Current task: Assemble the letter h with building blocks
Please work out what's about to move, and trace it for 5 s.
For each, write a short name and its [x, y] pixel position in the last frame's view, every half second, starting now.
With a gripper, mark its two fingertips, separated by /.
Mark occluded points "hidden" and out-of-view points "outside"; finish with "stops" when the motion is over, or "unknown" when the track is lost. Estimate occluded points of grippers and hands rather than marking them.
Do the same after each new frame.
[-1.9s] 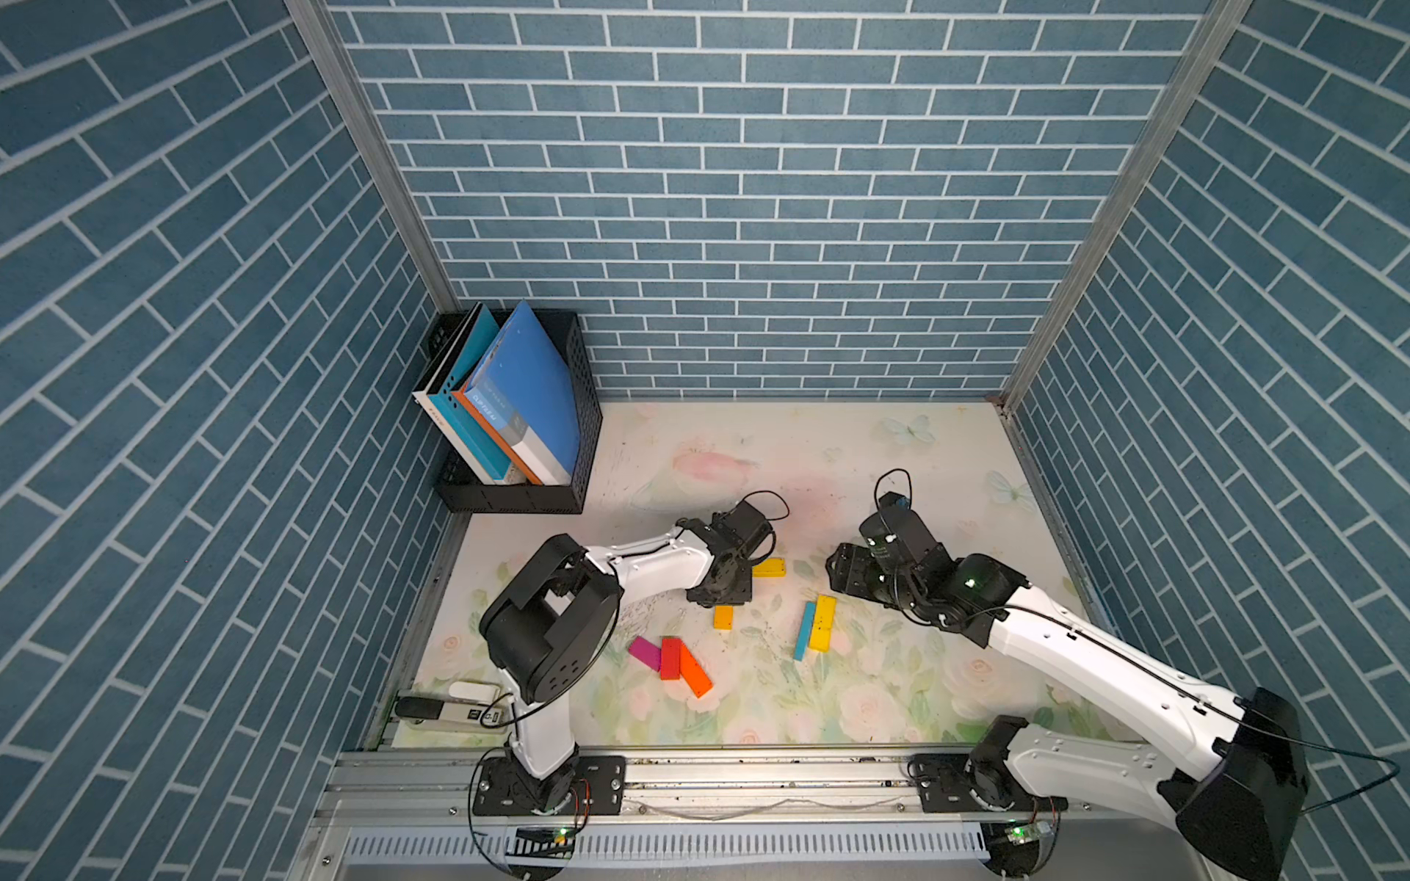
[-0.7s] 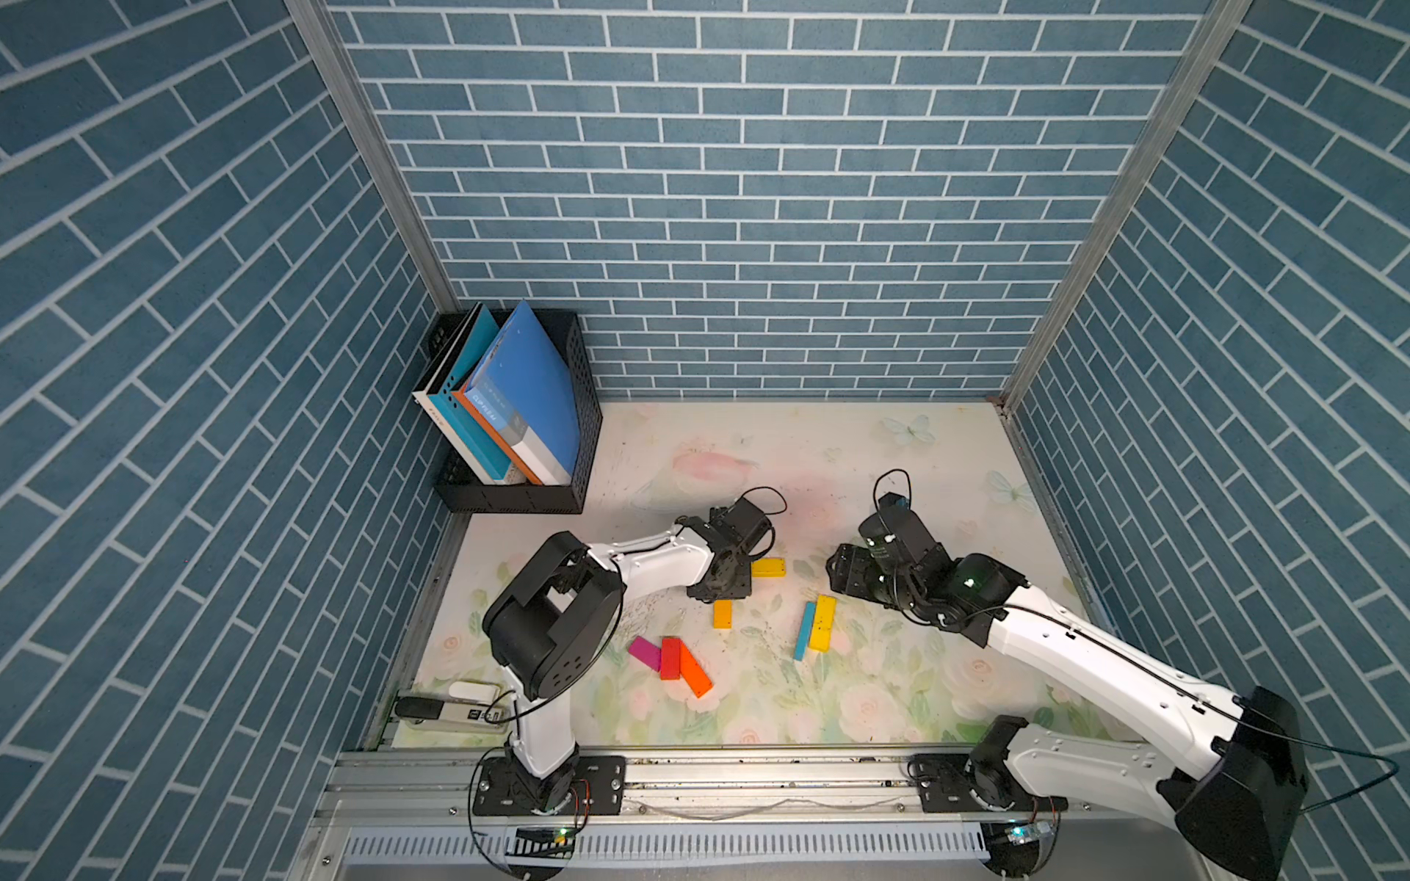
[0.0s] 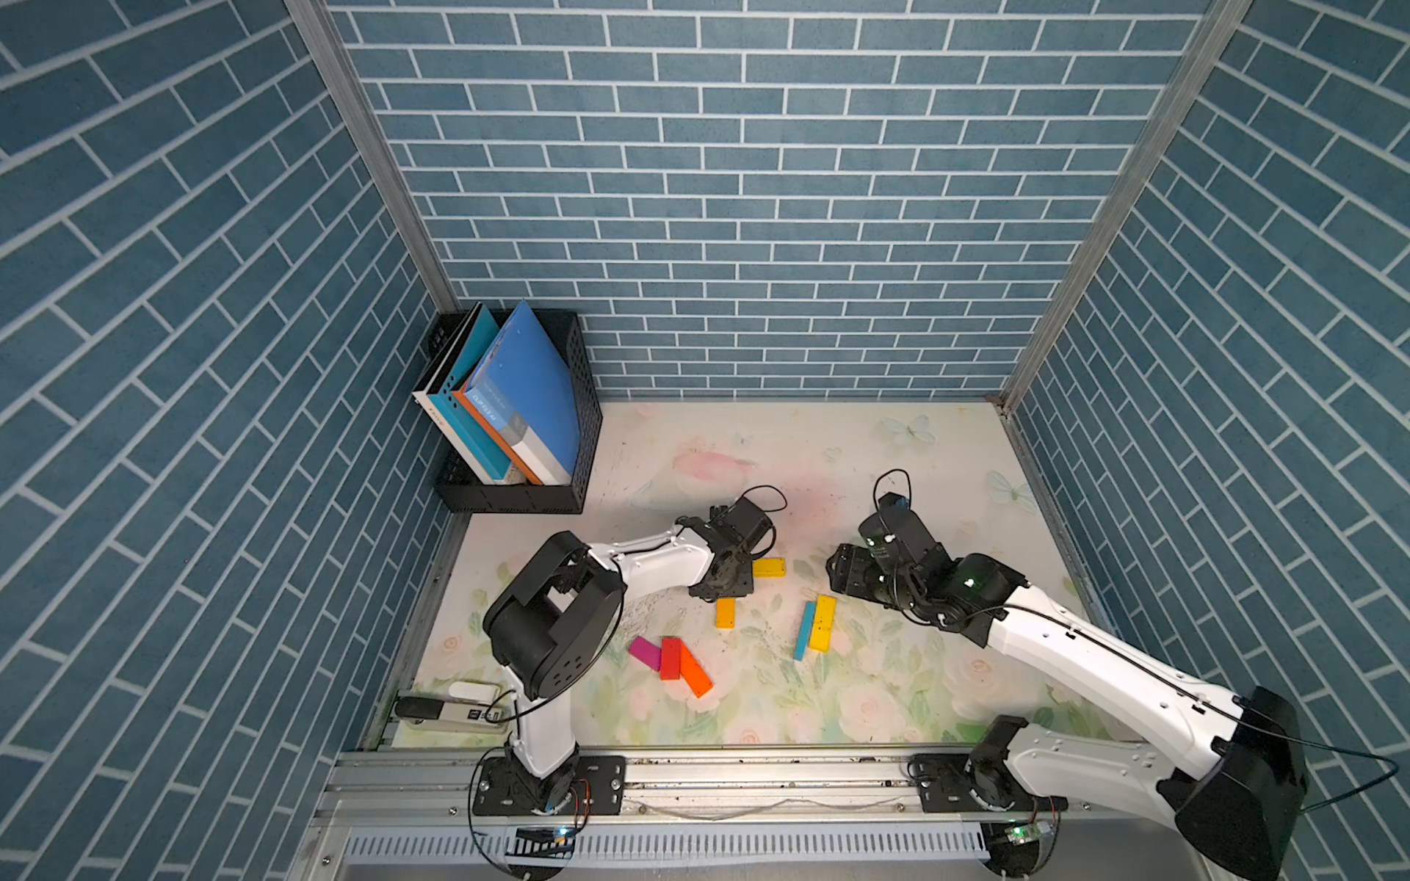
robot's left gripper: [719, 586]/[736, 585] [710, 584]/[747, 582] [676, 525]/[719, 518] [663, 542]/[703, 536] [664, 546]/[704, 539] [664, 544]/[704, 538] [660, 549]/[700, 543] [663, 552]/[701, 545] [660, 548]/[697, 541] [650, 537]/[693, 526] [637, 520]/[682, 509]
robot's right gripper: [828, 564]/[865, 573] [814, 574]/[851, 581] [793, 612]/[820, 616] [783, 610]/[790, 611] [783, 612]/[811, 614] [780, 616]/[809, 618] [771, 610]/[778, 610] [784, 611]/[800, 613] [779, 603]/[811, 603] [780, 619]/[812, 617] [783, 613]/[821, 613]

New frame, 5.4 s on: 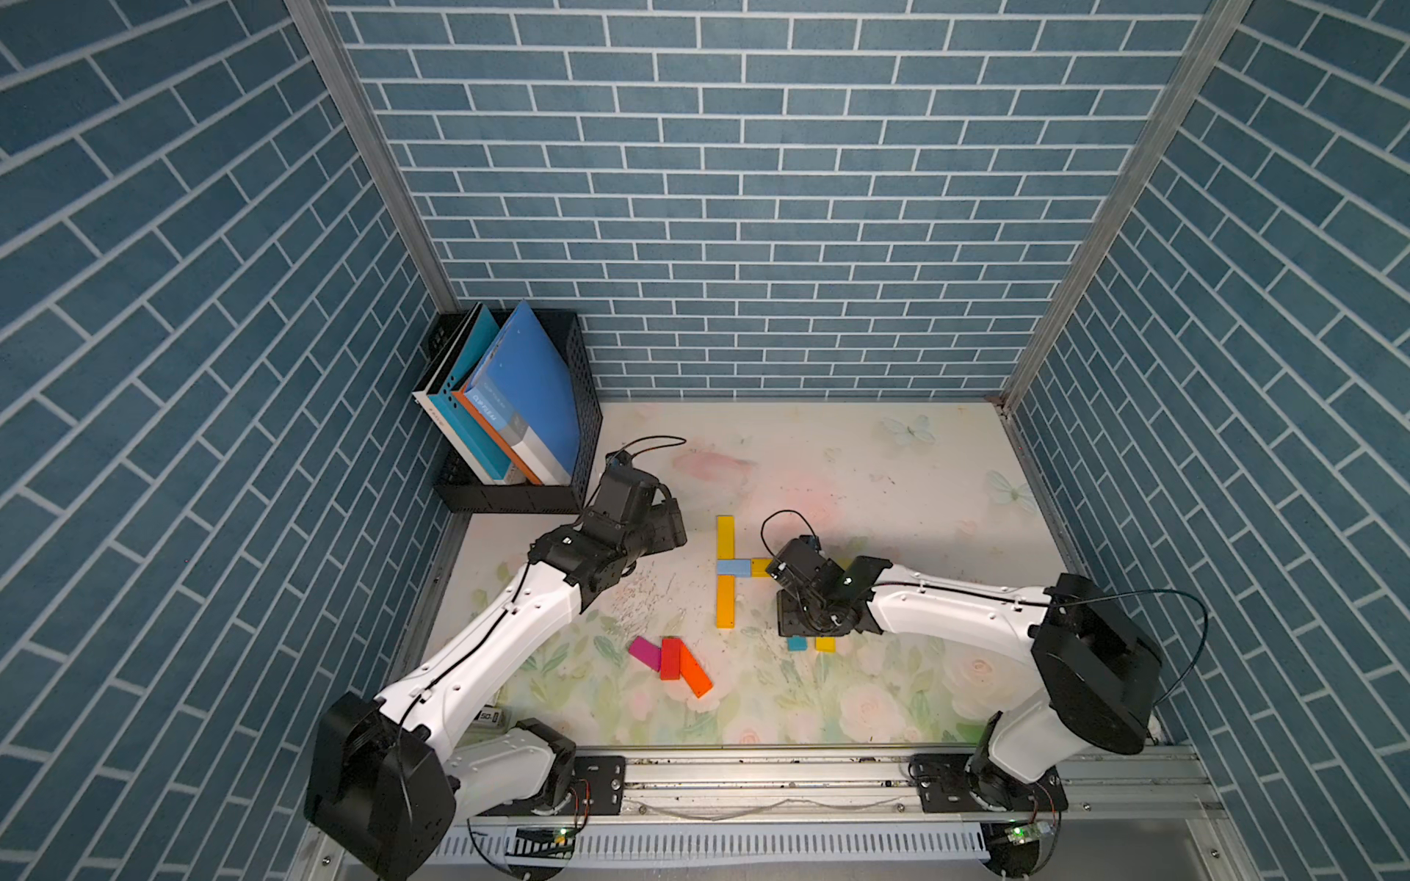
robot's right gripper: [780, 619]/[811, 619] [785, 621]/[794, 621] [774, 604]/[791, 605] [769, 600]/[793, 601] [771, 600]/[786, 600] [769, 601]/[785, 602] [761, 580]/[792, 583] [775, 548]/[803, 550] [775, 551]/[803, 552] [775, 551]/[804, 552] [789, 575]/[818, 576]

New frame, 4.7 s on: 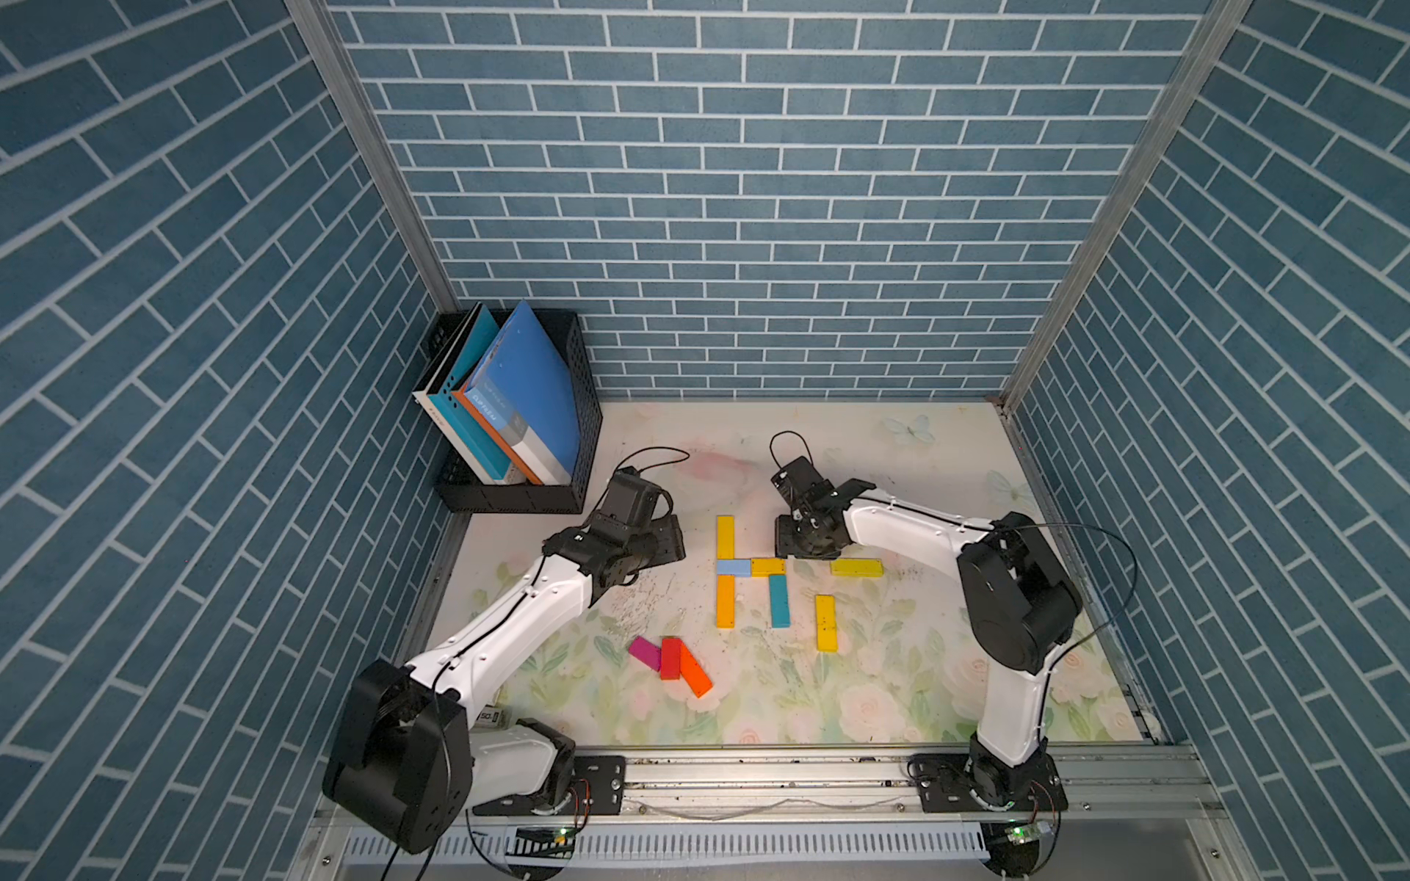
long yellow block: [826, 623] [826, 623] [828, 627] [830, 628] [837, 630] [895, 632] stops
lemon yellow block: [857, 566] hidden hidden hidden hidden [855, 566] [853, 566] [854, 561] [851, 554] [838, 549] [827, 546]
robot's left gripper: [645, 544]/[681, 535] [637, 561]/[673, 550] [627, 571]/[664, 560] [628, 564]/[666, 552] [630, 563]/[667, 551] [633, 559]/[670, 548] [631, 568]/[669, 555] [629, 573]/[667, 561] [630, 575]/[667, 563] [631, 577]/[667, 565] [626, 595]/[664, 583]
robot's right gripper: [778, 547]/[808, 548] [794, 597]/[824, 597] [785, 594]/[813, 594] [816, 569]/[847, 572] [822, 631]/[845, 631] [884, 631]/[905, 635] [859, 565]/[895, 580] [847, 558]/[872, 580] [841, 550]/[854, 558] [826, 548]/[841, 549] [809, 548]/[836, 548]

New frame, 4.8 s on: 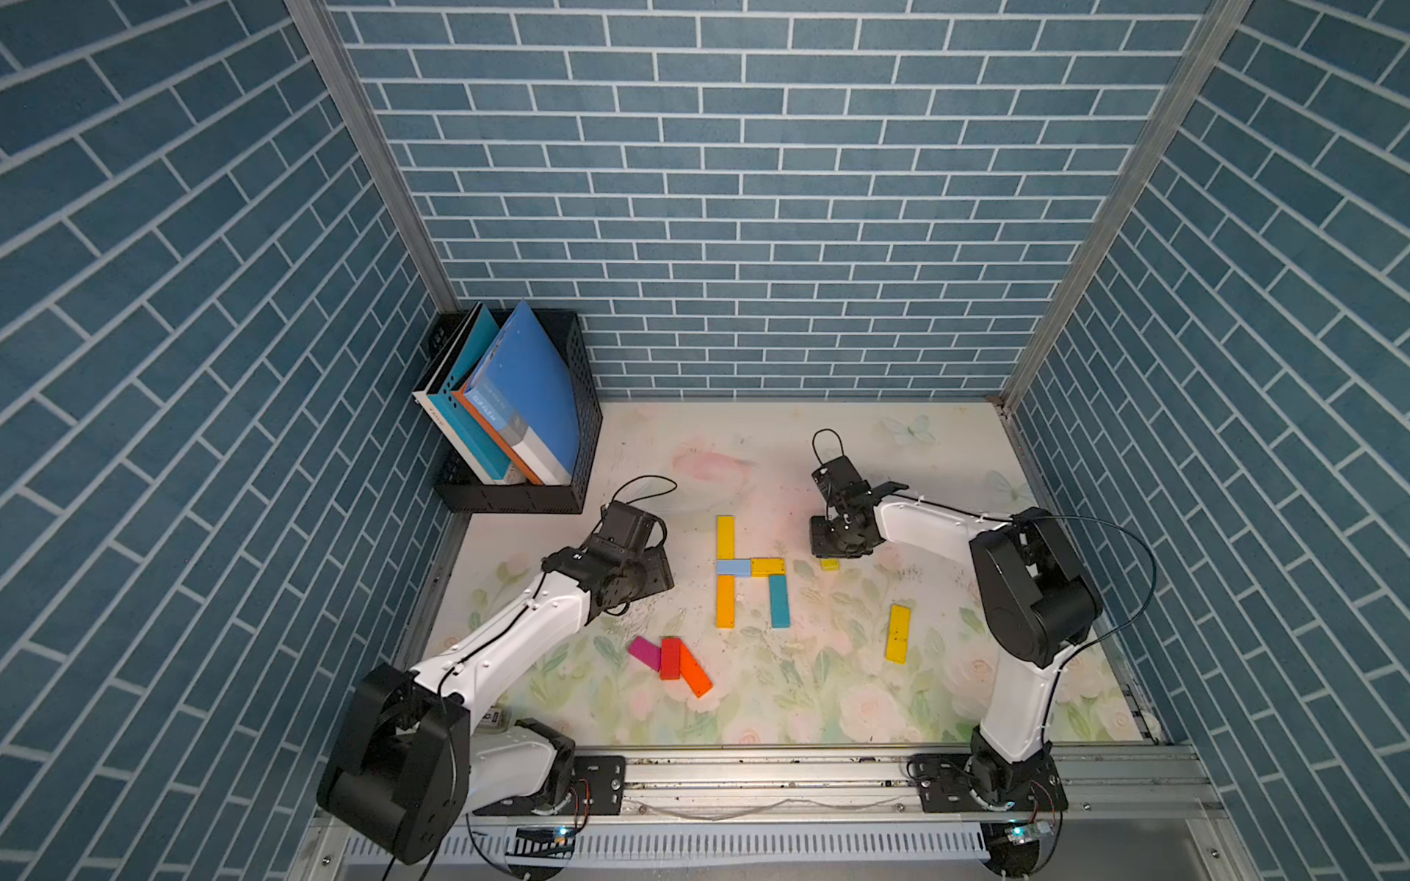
short red block: [670, 659] [670, 659] [670, 659] [670, 659] hidden hidden hidden hidden [824, 628] [824, 628] hidden
robot's left gripper: [629, 583]/[666, 571] [623, 622]/[661, 611] [623, 625]/[661, 613] [631, 637]/[671, 626] [650, 662]/[689, 657] [662, 656]/[679, 654] [691, 587]/[709, 589] [815, 612]/[835, 623] [818, 552]/[863, 570] [677, 457]/[703, 452] [667, 483]/[692, 477]
robot's right gripper: [815, 548]/[831, 548] [812, 541]/[830, 542] [803, 543]/[817, 544] [796, 540]/[823, 541] [787, 518]/[819, 520] [805, 525]/[833, 528] [852, 519]/[877, 527] [905, 575]/[931, 588] [876, 584]/[909, 596] [816, 628]/[856, 620] [815, 635]/[853, 618]

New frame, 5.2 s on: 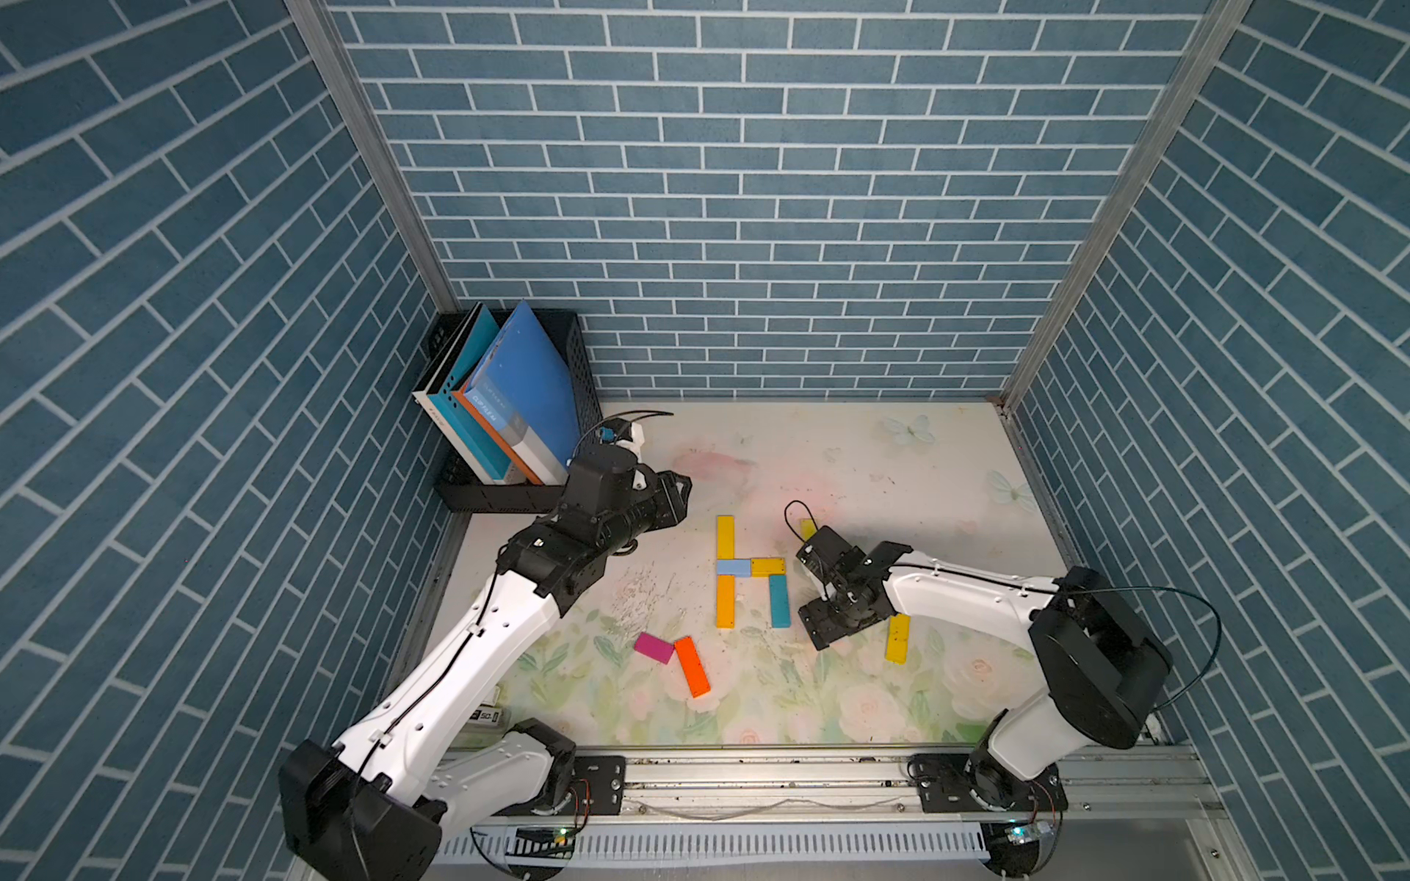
robot's left gripper: [665, 487]/[690, 481] [663, 490]/[687, 483] [657, 498]/[682, 490] [656, 506]/[683, 498] [658, 507]/[685, 499] [658, 513]/[685, 504] [656, 520]/[683, 511] [656, 519]/[683, 510] [656, 520]/[684, 511] [656, 520]/[684, 511] [636, 543]/[673, 530]
robot's right gripper: [811, 635]/[849, 617] [812, 632]/[842, 616] [823, 599]/[856, 598] [811, 590]/[853, 586] [815, 593]/[846, 585] [807, 578]/[839, 578] [804, 572]/[835, 573] [797, 570]/[841, 572] [804, 570]/[836, 571] [799, 570]/[840, 571] [781, 541]/[833, 540]

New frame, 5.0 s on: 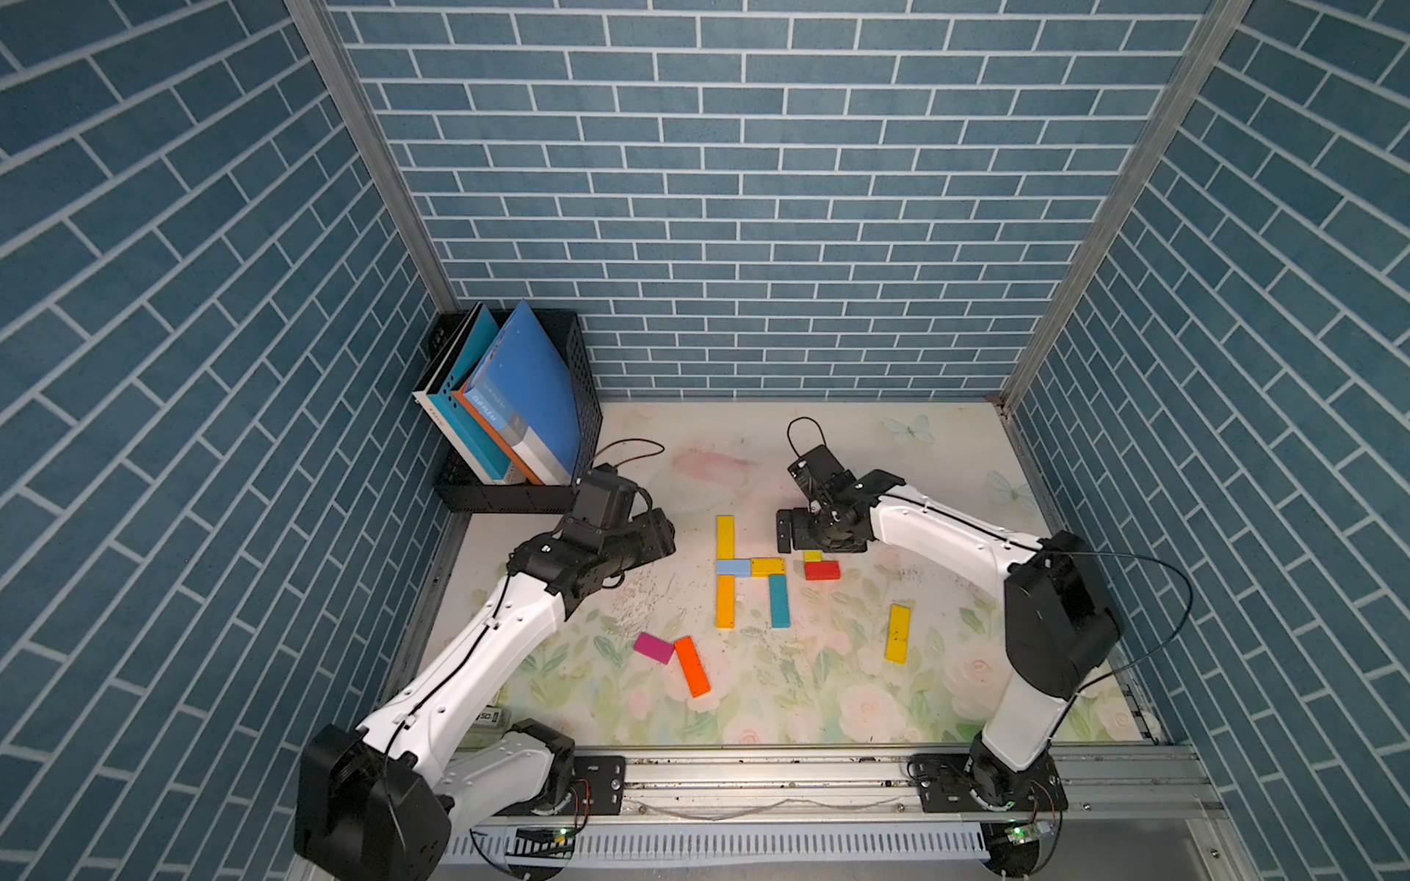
short magenta block: [654, 648] [654, 648] hidden [654, 648] hidden hidden hidden [828, 632] [828, 632] hidden [826, 632]
robot's left gripper: [636, 543]/[673, 530] [634, 648]/[675, 630] [642, 653]/[677, 635] [648, 639]/[665, 632] [641, 606]/[658, 603] [695, 537]/[713, 538] [818, 596]/[832, 607] [830, 609]/[859, 630] [730, 493]/[771, 493] [674, 503]/[709, 496] [679, 512]/[710, 505]
robot's right gripper: [781, 541]/[833, 540] [781, 540]/[829, 537] [785, 546]/[831, 544] [791, 549]/[835, 547] [825, 534]/[867, 540] [890, 583]/[935, 601] [916, 581]/[959, 607] [913, 590]/[956, 615] [831, 606]/[878, 607] [819, 651]/[856, 639] [829, 649]/[856, 640]

